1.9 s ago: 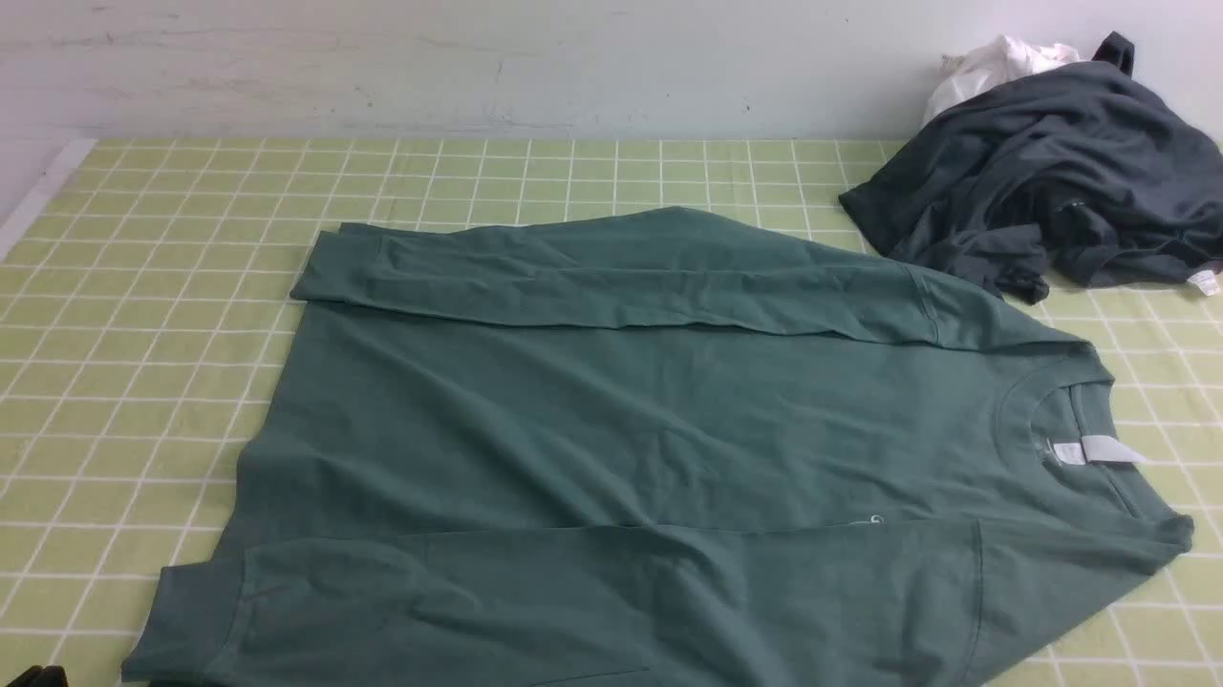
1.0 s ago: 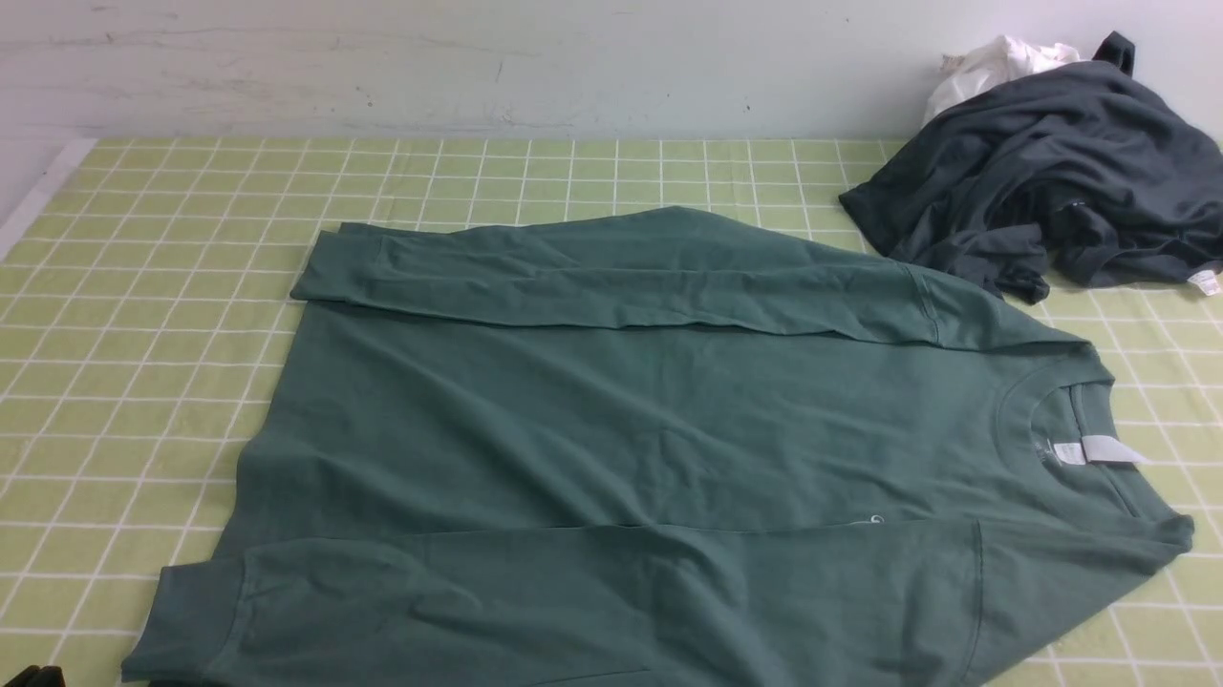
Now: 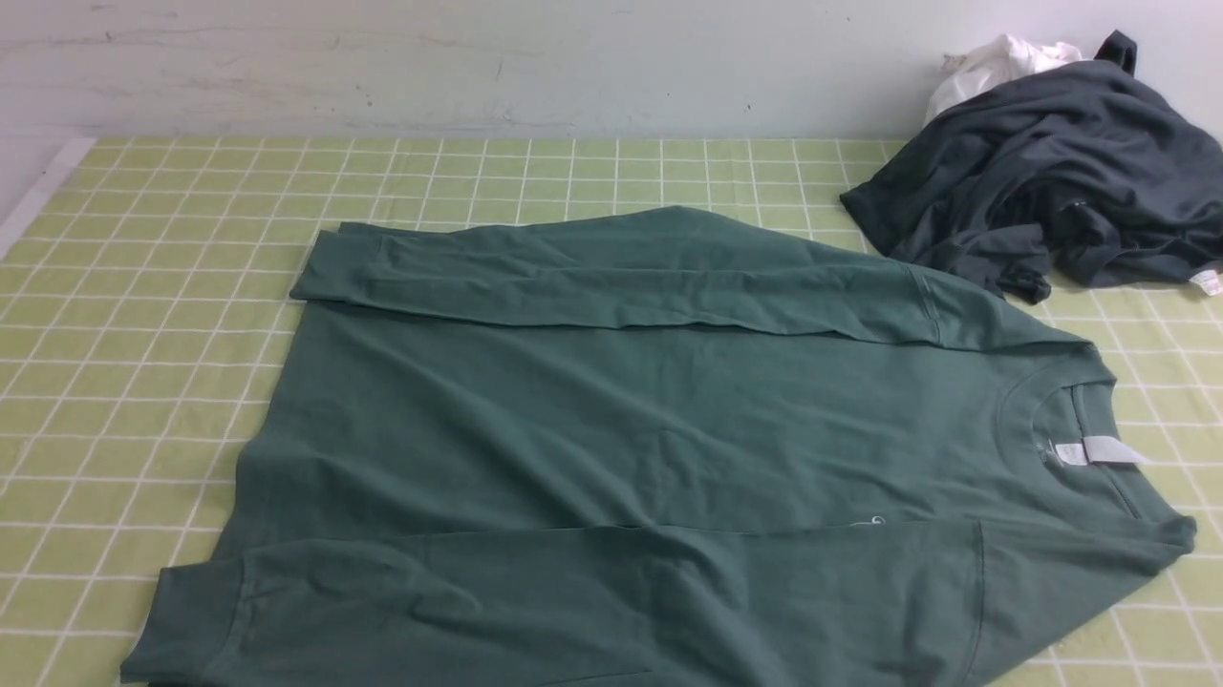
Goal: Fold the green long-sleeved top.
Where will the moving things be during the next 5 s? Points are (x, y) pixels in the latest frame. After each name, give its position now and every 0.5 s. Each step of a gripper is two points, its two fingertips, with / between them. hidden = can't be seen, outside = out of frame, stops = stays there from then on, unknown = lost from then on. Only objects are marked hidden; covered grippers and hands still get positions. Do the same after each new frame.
robot's left gripper: outside (11, 359)/(11, 359) (184, 606)/(197, 605) (166, 591)/(230, 581) (149, 418)/(158, 418) (189, 526)/(201, 525) (185, 524)/(201, 524) (174, 508)/(202, 510) (215, 535)/(222, 535) (216, 455)/(223, 455) (269, 184)/(276, 185)
robot's right gripper: outside outside (1014, 641)/(1014, 641) (977, 609)/(977, 609) (976, 591)/(976, 591) (975, 591)/(975, 591) (965, 587)/(965, 587) (816, 617)/(821, 613) (850, 674)/(862, 663) (908, 605)/(921, 592) (835, 517)/(848, 504)

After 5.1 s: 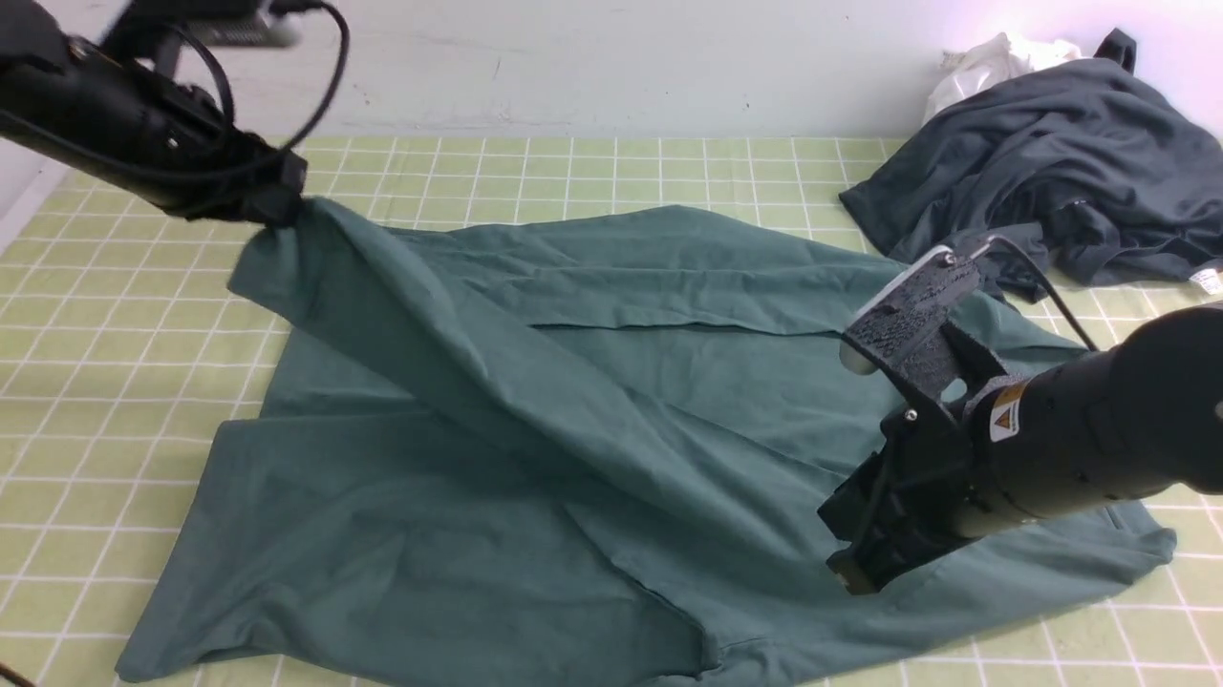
robot's left gripper: (282, 211)/(295, 212) (213, 330)/(268, 327) (196, 656)/(259, 657) (169, 579)/(228, 582) (215, 387)/(265, 393) (406, 365)/(410, 365) (431, 284)/(443, 287) (335, 347)/(390, 350) (331, 311)/(335, 311) (276, 329)/(305, 335) (282, 273)/(335, 271)
robot's right gripper: (836, 520)/(848, 507) (788, 562)/(799, 548) (747, 647)/(784, 608) outside outside (806, 666)/(818, 646) (800, 596)/(802, 593) (797, 577)/(800, 573) (797, 581)/(800, 577) (796, 580)/(798, 577) (788, 570)/(790, 567)

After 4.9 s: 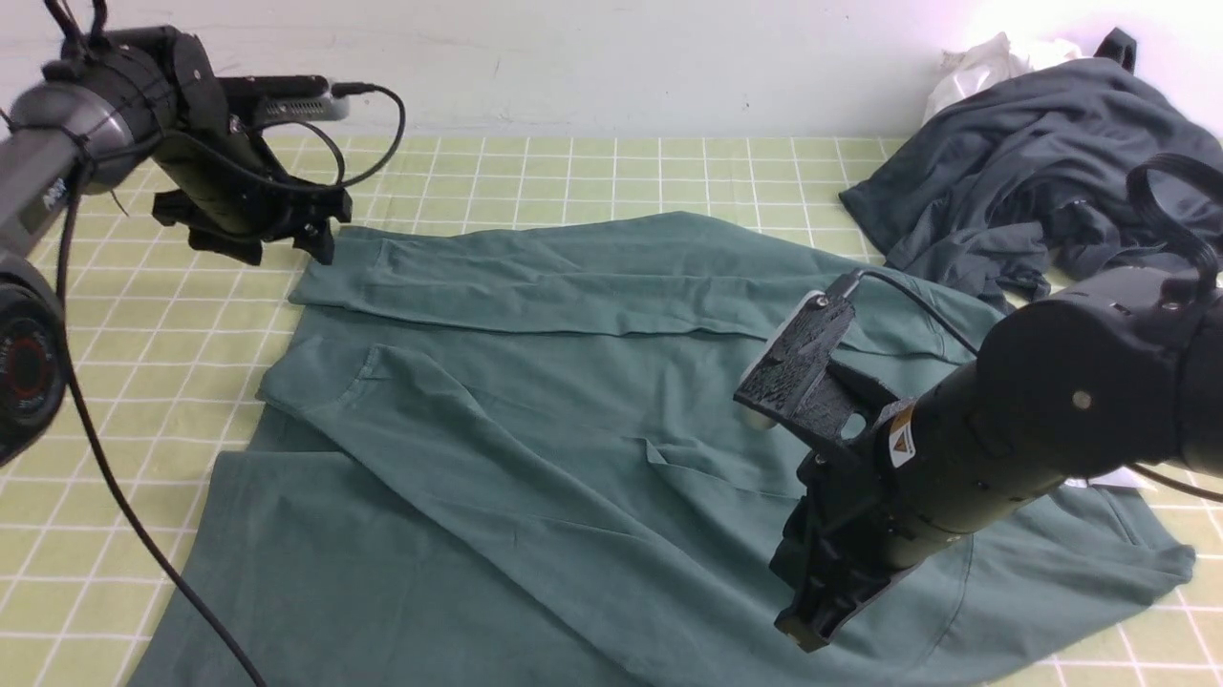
robot's left gripper: (270, 257)/(329, 256) (318, 248)/(319, 248) (305, 259)/(334, 261) (311, 296)/(335, 296) (326, 248)/(326, 248) (293, 291)/(294, 291) (219, 438)/(262, 448) outside outside (231, 636)/(232, 637) (239, 639)/(240, 640)
robot's right gripper: (788, 571)/(790, 567) (789, 572)/(791, 568) (788, 571)/(790, 567) (786, 568)/(789, 564) (785, 566)/(787, 562) (832, 605)/(834, 601) (830, 549)/(832, 545) (803, 574)/(805, 570) (792, 582)/(794, 578) (811, 448)/(812, 446) outside/(978, 654)

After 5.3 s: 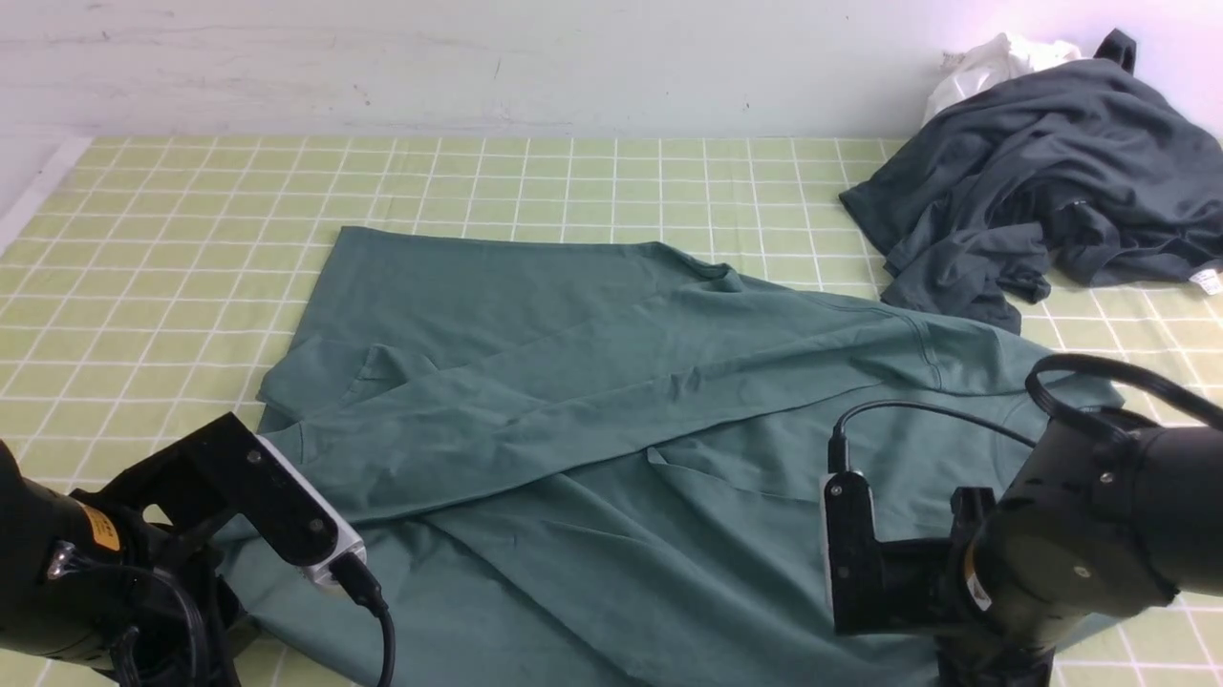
green long-sleeved top: (657, 475) (659, 439) (666, 387) (676, 343) (676, 340) (676, 338) (676, 337) (675, 336) (674, 336) (664, 336) (644, 337)
robot's left gripper: (239, 640)/(240, 641) (232, 638)/(232, 639) (263, 328)/(264, 329) (376, 227)/(377, 228) (387, 204)/(404, 217) (383, 163)/(414, 166) (602, 251)/(602, 251) (467, 17)/(468, 18) outside outside (125, 544)/(125, 544)
robot's right gripper: (963, 680)/(956, 634) (981, 660)/(981, 658) (985, 358)/(986, 356) (909, 220)/(910, 219) (905, 243)/(913, 236) (929, 213)/(950, 203) (838, 385)/(838, 385) (1026, 373)/(1032, 372) (1052, 387)/(1126, 388) (1123, 352)/(1132, 352) (1007, 111)/(1016, 112)

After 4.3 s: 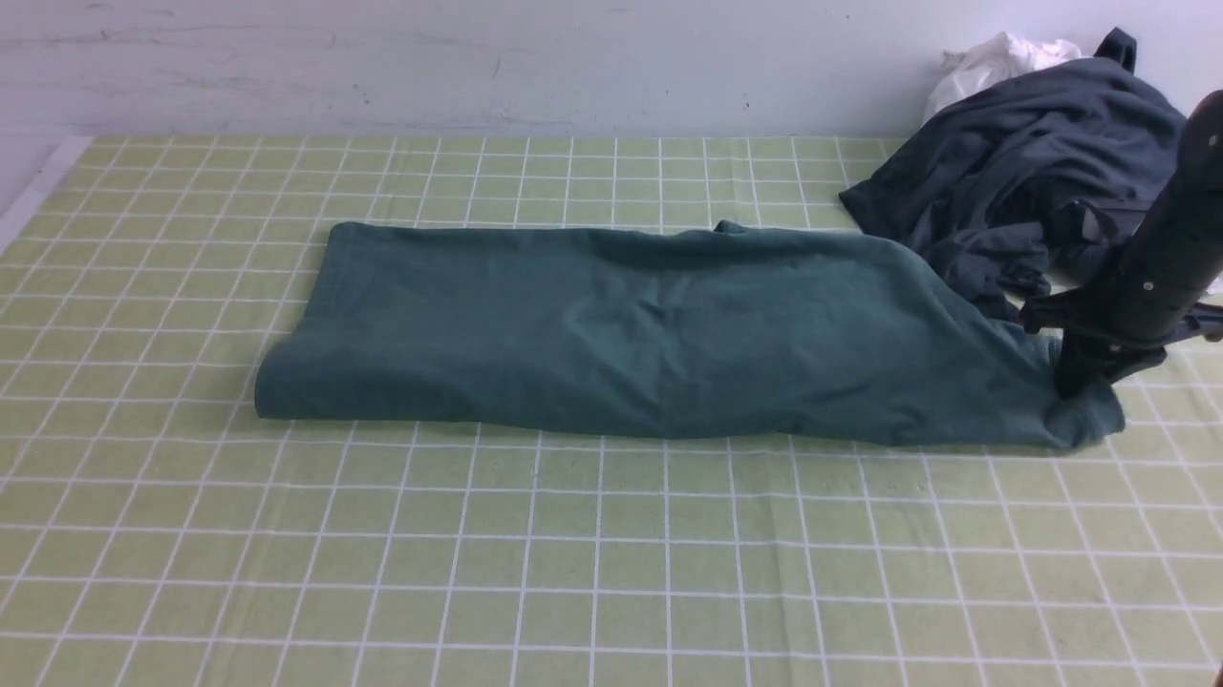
green long-sleeved top: (673, 336) (652, 337) (631, 337) (621, 341) stops
robot's left gripper: outside (107, 595)/(107, 595) (131, 532)/(131, 532) (131, 531)/(131, 531) (157, 526)/(157, 526) (153, 506)/(153, 506) (153, 507)/(153, 507) (153, 507)/(153, 507) (156, 510)/(156, 510) (164, 509)/(164, 509) (169, 513)/(169, 513)
robot's right gripper: (1059, 400)/(1075, 400) outside (619, 170)/(626, 173) (471, 213)/(507, 223) (443, 364)/(444, 364) outside outside outside (1193, 667)/(1194, 667) outside outside

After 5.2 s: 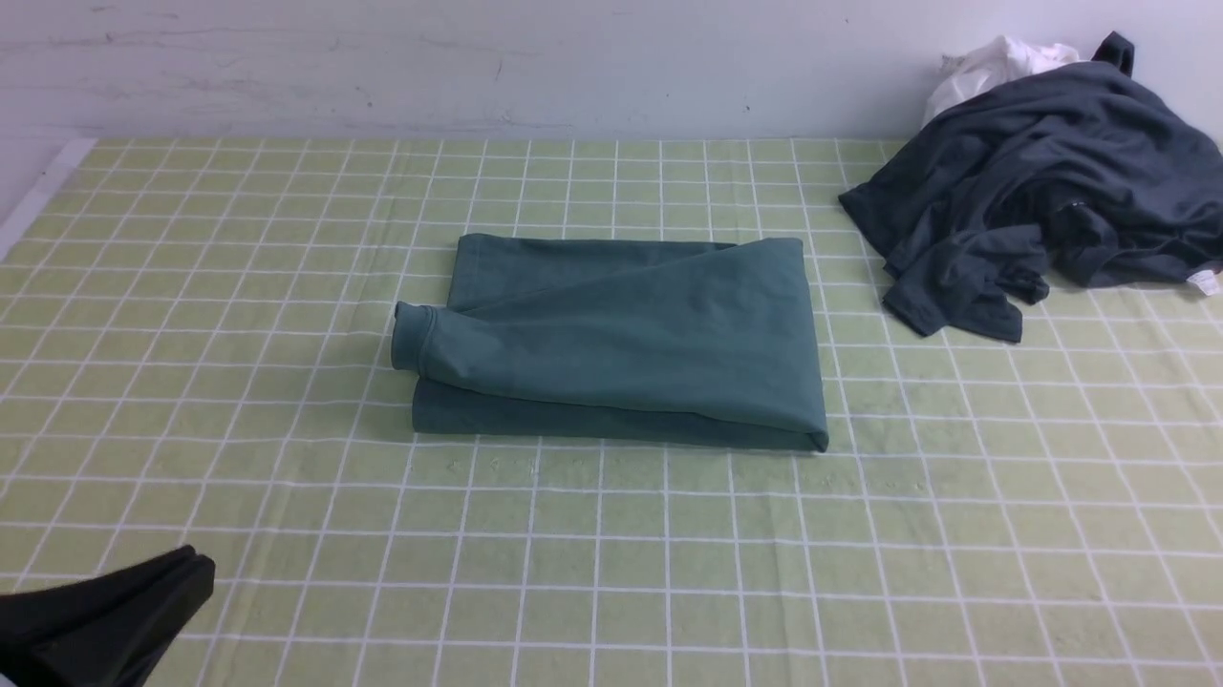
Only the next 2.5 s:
robot's left gripper: (192, 565)/(192, 565) outside outside stops

